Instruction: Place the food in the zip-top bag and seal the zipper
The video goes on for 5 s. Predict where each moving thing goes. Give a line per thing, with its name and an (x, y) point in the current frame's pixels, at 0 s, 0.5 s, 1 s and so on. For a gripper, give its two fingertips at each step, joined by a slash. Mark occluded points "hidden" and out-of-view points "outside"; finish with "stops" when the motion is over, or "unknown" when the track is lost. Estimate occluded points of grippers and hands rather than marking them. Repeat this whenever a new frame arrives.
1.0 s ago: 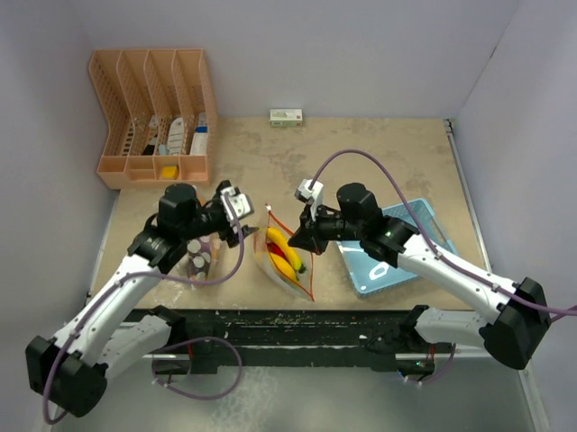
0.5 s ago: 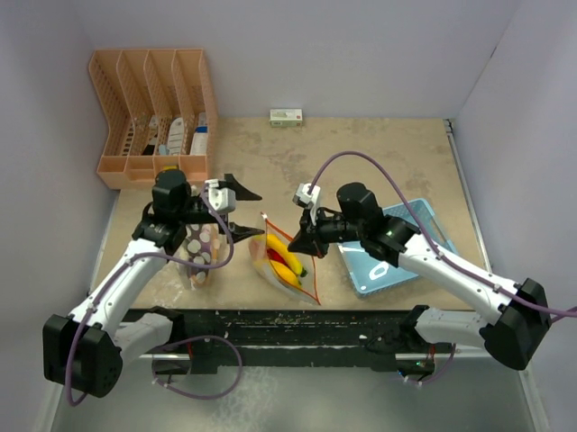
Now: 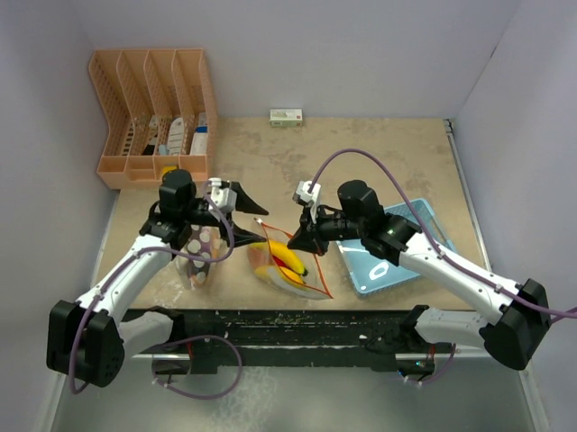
clear zip-top bag with fruit: (286, 264) (287, 261) (291, 257) (292, 256) (292, 256) (289, 255) (281, 253) stops
robot's left gripper: (269, 214)/(266, 239) (268, 229)/(268, 229) (268, 227)/(268, 227) (267, 227)/(267, 227) (267, 226)/(267, 226) (267, 226)/(267, 226) (266, 221)/(266, 221) (267, 222)/(267, 222) (268, 221)/(267, 228) (269, 219)/(267, 232) (271, 224)/(271, 224)
robot's right gripper: (287, 245)/(287, 245) (288, 243)/(290, 238) (281, 222)/(291, 200) (262, 224)/(268, 207) (255, 222)/(259, 210) (257, 217)/(257, 217) (272, 215)/(272, 215) (276, 218)/(276, 218) (270, 220)/(270, 220) stops

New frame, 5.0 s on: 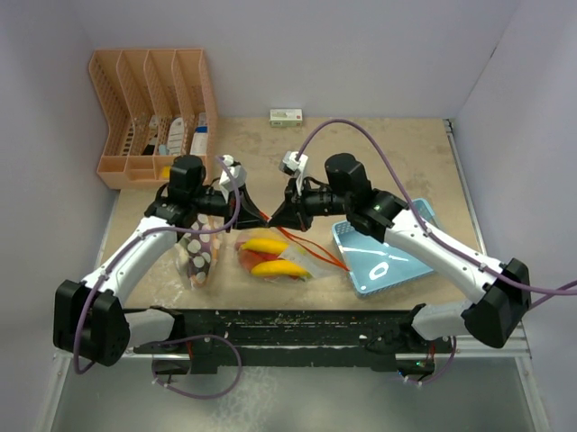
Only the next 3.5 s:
clear zip-top bag with fruit: (284, 252) (274, 245) (265, 240) (255, 229) (247, 218) (246, 210) (250, 208) (253, 205)
robot's left gripper: (271, 224)/(271, 224) (267, 220)/(267, 220) (257, 212)/(257, 212) (244, 189)/(244, 189) (236, 170)/(236, 170) (233, 165)/(233, 165) (220, 153)/(235, 172) (214, 161)/(232, 178)
robot's right gripper: (270, 220)/(270, 220) (280, 215)/(280, 215) (288, 223)/(288, 223) (300, 232)/(300, 232) (305, 235)/(305, 235) (310, 233)/(313, 230) (306, 228)/(333, 216) (310, 220)/(339, 211)

